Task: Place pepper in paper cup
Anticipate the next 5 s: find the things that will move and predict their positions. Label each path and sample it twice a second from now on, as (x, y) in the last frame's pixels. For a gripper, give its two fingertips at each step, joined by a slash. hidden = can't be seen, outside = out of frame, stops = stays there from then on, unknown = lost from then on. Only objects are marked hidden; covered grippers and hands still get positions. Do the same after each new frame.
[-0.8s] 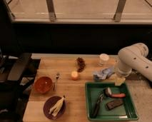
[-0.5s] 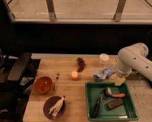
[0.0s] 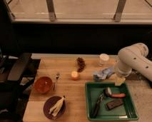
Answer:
robot's right gripper: (117, 86)/(113, 72) (117, 86)/(113, 72) (117, 86)/(113, 72) (117, 86)/(113, 72) (118, 92)/(113, 78) (120, 96)/(115, 82) (124, 97)/(117, 84) (127, 98)/(118, 85) (126, 99)/(117, 86) (126, 100)/(118, 88) (125, 101)/(117, 89)

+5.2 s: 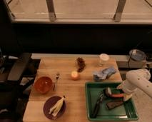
red chili pepper: (118, 95) (119, 92) (120, 89) (124, 80) (118, 68) (116, 64) (116, 63) (114, 60) (112, 57) (109, 56) (107, 57)
robot's right gripper: (125, 102)/(117, 89) (120, 98)/(117, 93) (123, 92)/(123, 91) (130, 81)/(130, 80) (124, 67)/(124, 67) (122, 65)/(121, 64) (123, 67)/(123, 66) (120, 60)/(119, 59) (117, 57)/(117, 57) (115, 60)/(112, 54) (113, 61)/(108, 54)

